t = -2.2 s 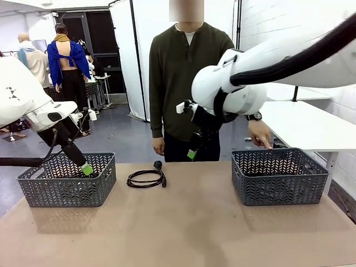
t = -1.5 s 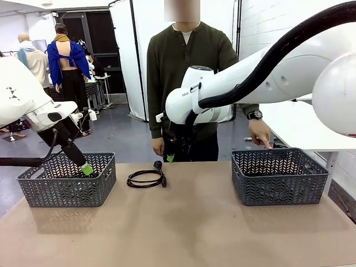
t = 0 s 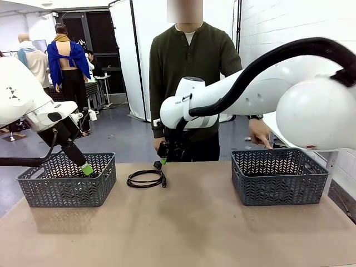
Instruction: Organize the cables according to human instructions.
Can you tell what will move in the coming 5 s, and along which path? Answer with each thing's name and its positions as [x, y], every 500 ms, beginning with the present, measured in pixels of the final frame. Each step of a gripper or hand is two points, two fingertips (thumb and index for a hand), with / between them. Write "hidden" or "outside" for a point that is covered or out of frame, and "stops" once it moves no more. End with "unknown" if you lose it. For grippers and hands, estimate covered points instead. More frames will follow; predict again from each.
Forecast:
robot's right gripper: [180, 157]/[164, 163] [178, 160]/[161, 165] [177, 165]/[160, 170] [177, 167]/[160, 172] [177, 168]/[160, 172] [177, 170]/[161, 175] [176, 172]/[159, 176] [176, 173]/[159, 177] stops

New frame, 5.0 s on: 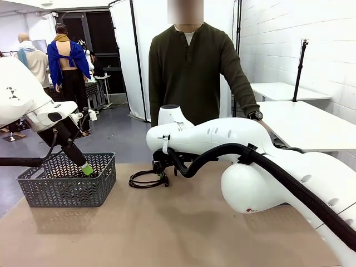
coiled black power cable: [150, 176] [156, 177] [158, 177] [161, 175] [172, 164] [186, 155] [186, 156] [190, 154] [215, 152] [239, 149] [250, 150]
hand on the right: [259, 143]/[273, 149] [259, 143]/[273, 149] [258, 143]/[273, 149] outside [235, 143]/[241, 147] [218, 147]/[221, 149] [216, 148]/[217, 151] stops
robot's right gripper: [176, 175]/[162, 178] [173, 176]/[168, 177] [172, 177]/[169, 177] [174, 170]/[171, 171] [185, 155]/[182, 156] [192, 142]/[191, 143] [192, 143]/[191, 144] [197, 140]/[196, 141] [221, 128]/[221, 129] [241, 133]/[241, 135] [256, 140]/[256, 142]

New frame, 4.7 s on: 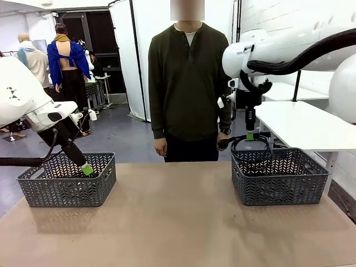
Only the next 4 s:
coiled black power cable: [249, 149] [252, 151] [255, 153] [263, 153] [266, 155] [266, 158] [266, 163] [266, 174] [267, 180]
robot's right gripper: [250, 137]/[250, 139] [255, 140]/[255, 142] [255, 140]/[255, 142] [266, 143]/[267, 144] [265, 144]/[265, 146] [265, 147]/[265, 148] [265, 148]/[266, 150] [267, 142]/[270, 148] [268, 140]/[271, 147]

